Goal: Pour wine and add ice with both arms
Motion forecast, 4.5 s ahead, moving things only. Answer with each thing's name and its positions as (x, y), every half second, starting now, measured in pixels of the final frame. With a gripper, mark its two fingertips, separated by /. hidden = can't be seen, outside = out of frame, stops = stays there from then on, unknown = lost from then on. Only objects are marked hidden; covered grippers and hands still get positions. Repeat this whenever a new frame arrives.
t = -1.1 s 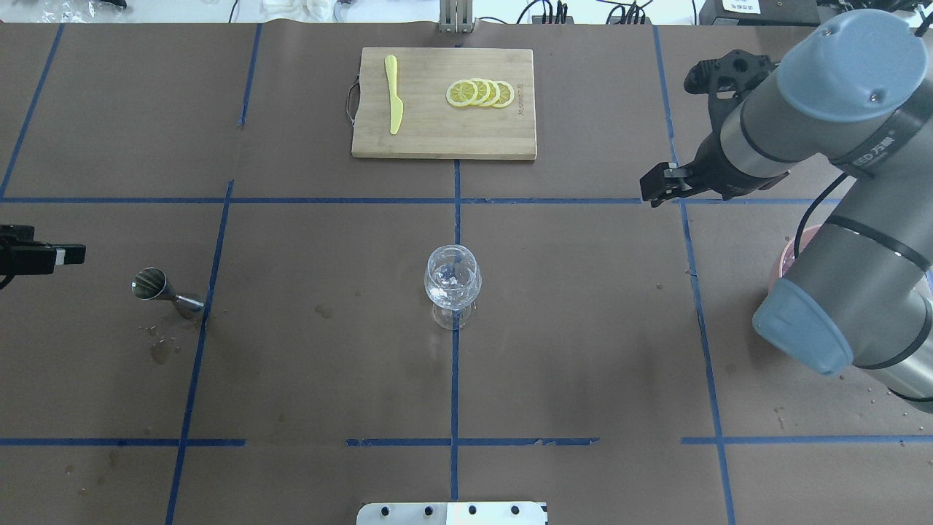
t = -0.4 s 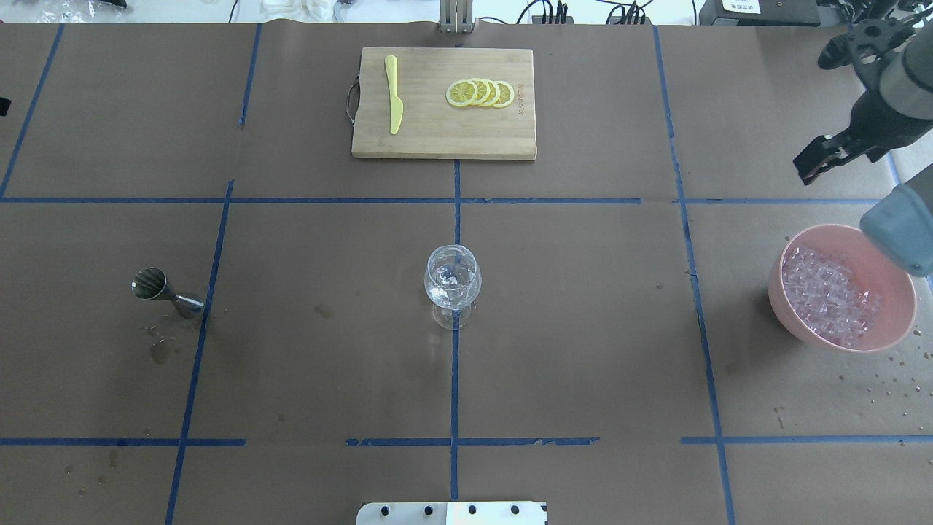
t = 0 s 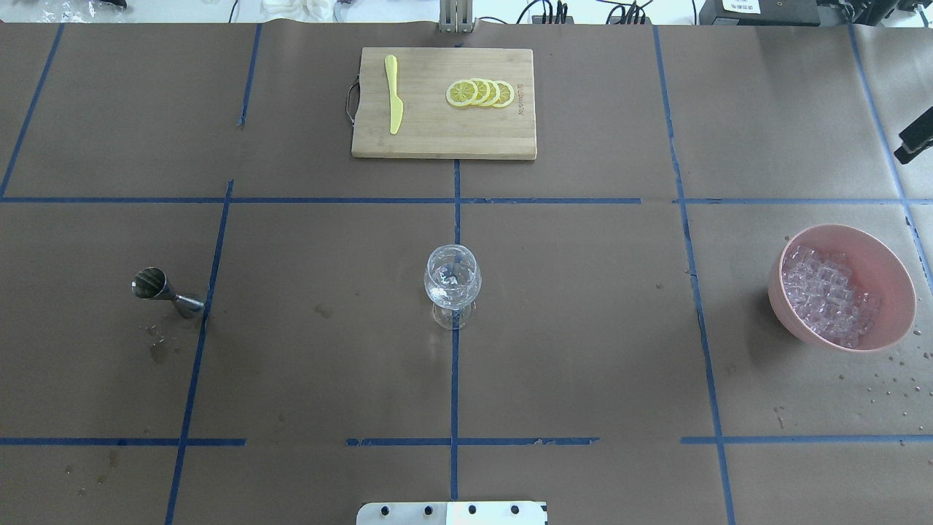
robot's right gripper: (900, 159)/outside outside outside outside outside outside outside stops

